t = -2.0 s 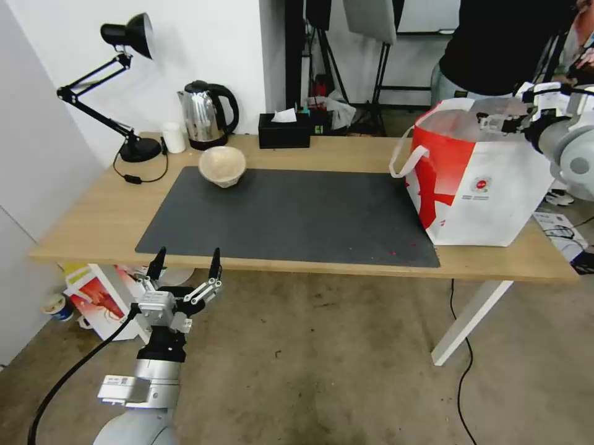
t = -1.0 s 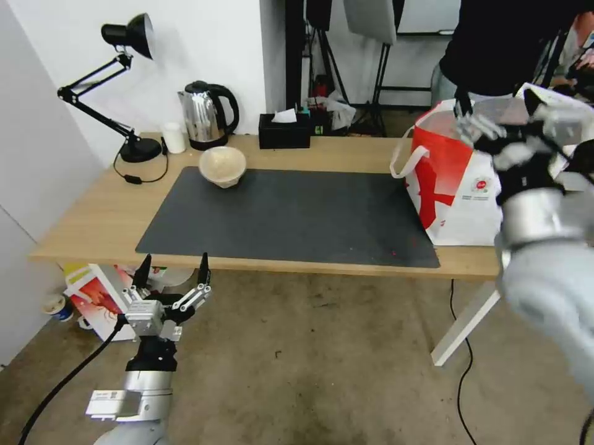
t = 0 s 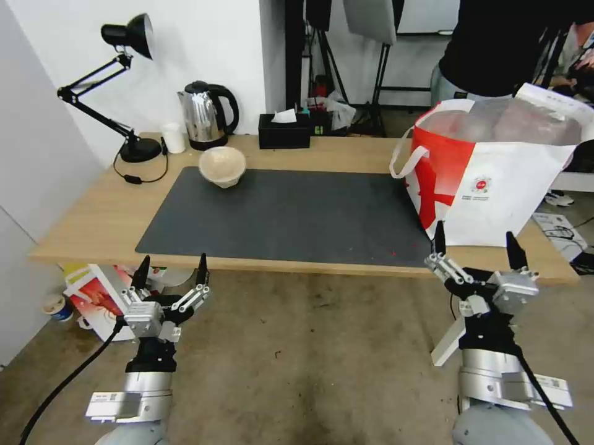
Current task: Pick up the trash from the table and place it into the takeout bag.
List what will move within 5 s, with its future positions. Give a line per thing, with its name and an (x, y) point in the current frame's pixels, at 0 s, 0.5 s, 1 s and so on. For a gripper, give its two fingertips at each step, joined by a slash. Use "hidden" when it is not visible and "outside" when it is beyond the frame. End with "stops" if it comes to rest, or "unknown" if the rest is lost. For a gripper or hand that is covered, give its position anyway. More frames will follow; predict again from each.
robot's left gripper: (151, 258)/(204, 256) (150, 258)/(203, 255) (151, 258)/(204, 255) (151, 258)/(204, 256) (152, 259)/(205, 257) (152, 260)/(205, 258) (150, 259)/(204, 257) (138, 246)/(186, 234) (152, 209)/(177, 179) (187, 194)/(202, 158) (205, 193)/(220, 158)
robot's right gripper: (508, 231)/(441, 220) (483, 259)/(423, 250) (478, 268)/(418, 261) (473, 273)/(412, 269) (465, 278)/(406, 275) stops

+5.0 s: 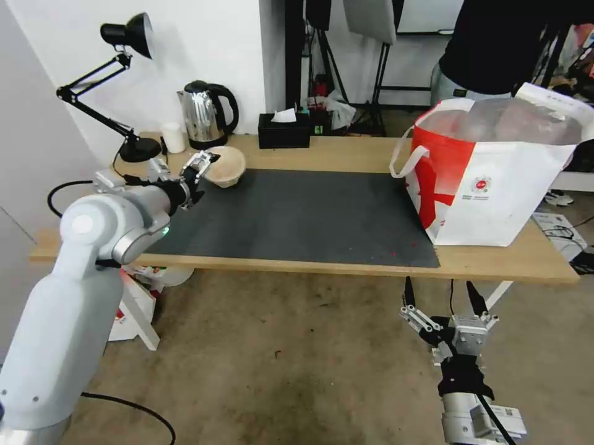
robot's left gripper: (205, 193)/(220, 158) (202, 189)/(218, 156) (198, 178)/(213, 146) (187, 177)/(203, 146) (195, 173)/(212, 144) (195, 175)/(212, 147) (197, 180)/(213, 153) (197, 182)/(214, 156) (207, 180)/(224, 154) (212, 181)/(229, 156) (215, 181)/(231, 156)

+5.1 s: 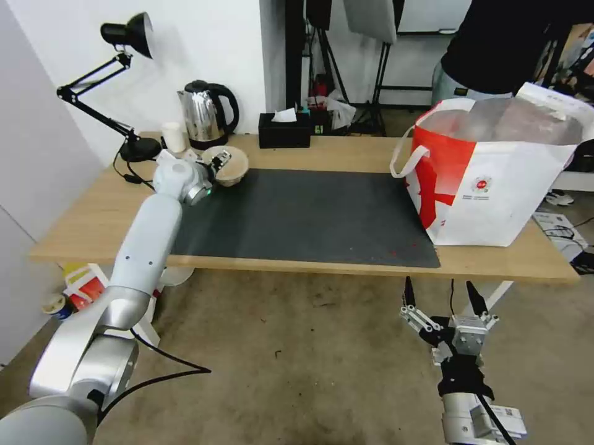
beige paper bowl: (225, 166) (231, 161) (239, 157) (234, 149) (250, 103) (289, 40) (357, 7) (429, 16) (471, 43) (480, 65) (472, 87)
robot's left gripper: (216, 180)/(231, 156) (223, 172)/(229, 162) (225, 165)/(225, 165) (219, 163)/(219, 163) (224, 126)/(224, 126) (255, 59)/(256, 59) (333, 7)/(334, 6) (391, 29)/(391, 29) (431, 58)/(431, 58) (450, 77)/(450, 77) (441, 100)/(441, 100)

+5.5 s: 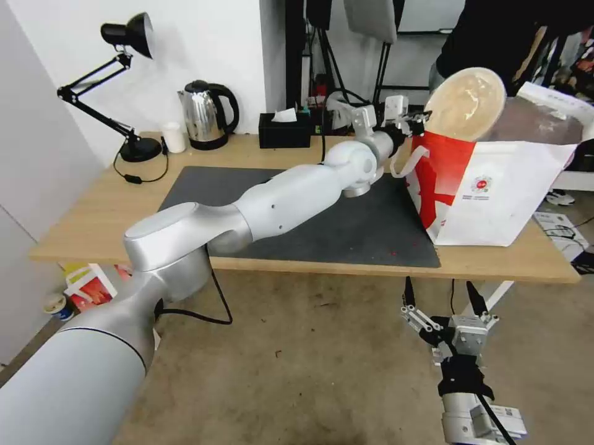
beige paper bowl: (464, 108) (462, 119) (451, 142) stops
robot's left gripper: (430, 113)/(430, 113) (427, 118)/(435, 117) (416, 111)/(447, 106) (410, 94)/(455, 86) (251, 36)/(291, 20) (156, 133)/(199, 132) (122, 204)/(176, 204) (161, 261)/(211, 266) (189, 292)/(239, 301) (184, 286)/(236, 295) (183, 277)/(235, 286)

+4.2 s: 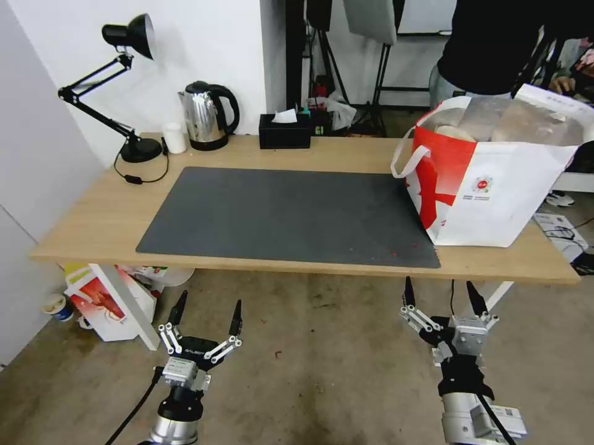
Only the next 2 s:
robot's left gripper: (188, 292)/(239, 302) (184, 283)/(236, 293) (182, 274)/(234, 283) stops

